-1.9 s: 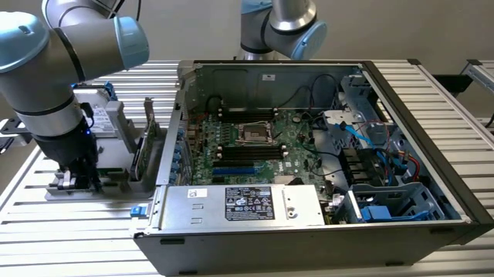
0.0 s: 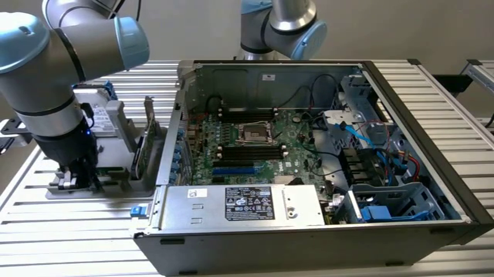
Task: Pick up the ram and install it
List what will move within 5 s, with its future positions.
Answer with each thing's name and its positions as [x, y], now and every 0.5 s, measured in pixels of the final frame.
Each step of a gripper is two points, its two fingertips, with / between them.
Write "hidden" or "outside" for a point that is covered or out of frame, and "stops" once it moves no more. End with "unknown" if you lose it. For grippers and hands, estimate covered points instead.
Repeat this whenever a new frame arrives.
green RAM stick: [86, 185] [86, 184] [85, 182] [83, 181] [82, 179] [78, 175] [77, 170] [77, 163] [78, 156] [79, 149] [81, 142]
gripper: [93, 187]/[93, 188] [92, 185]/[92, 187] [91, 184]/[91, 185] [90, 182]/[90, 184] [90, 180]/[89, 182] [88, 178]/[88, 179] [85, 173]/[85, 174] [84, 166]/[83, 168] [85, 158]/[84, 160] [87, 150]/[86, 152] [90, 143]/[90, 145]

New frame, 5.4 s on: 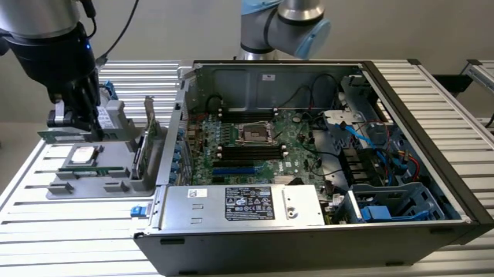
green RAM stick: [84, 135] [92, 129] [104, 125] [119, 124] [133, 123] [148, 123] [163, 122] [178, 121] [194, 121] [210, 120] [224, 121]
gripper: [95, 137]/[94, 139] [102, 130]/[101, 131] [115, 126]/[114, 128] [130, 125]/[129, 127] [145, 124]/[144, 126] [159, 123]/[159, 125] [174, 122]/[174, 124] [189, 122]/[189, 124] [204, 121]/[204, 123] [219, 121]/[219, 123] [234, 122]/[234, 124]

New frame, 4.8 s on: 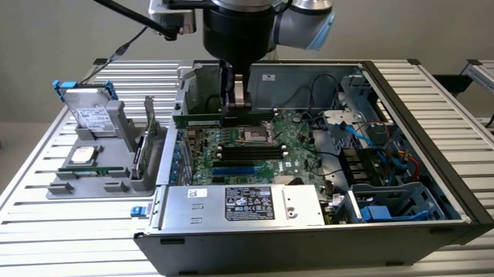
green RAM stick: [218, 120] [233, 123] [248, 126] [257, 127] [260, 126] [261, 125] [262, 123] [263, 122] [264, 120] [262, 118] [260, 117]
gripper: [228, 121]/[228, 123] [242, 124]/[243, 126] [257, 128]/[257, 129] [266, 129]/[267, 131] [268, 128]/[268, 129] [268, 125]/[268, 127] [268, 124]/[269, 125] [269, 123]/[269, 124] [269, 121]/[269, 122] [267, 118]/[267, 119] [266, 118]/[266, 119]

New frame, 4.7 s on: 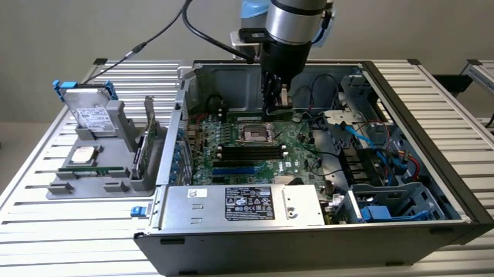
green RAM stick: [261, 117] [259, 117] [258, 117] [256, 117] [255, 117] [255, 118] [254, 121] [253, 125] [252, 128] [252, 132] [252, 136]
gripper: [266, 118]/[267, 119] [265, 118]/[266, 119] [264, 118]/[264, 119] [263, 118]/[263, 119] [262, 118]/[262, 119] [262, 119]/[262, 120] [261, 122]/[261, 123] [260, 125]/[260, 126] [259, 128]/[259, 130] [259, 135]/[259, 136] [258, 138]/[259, 139]

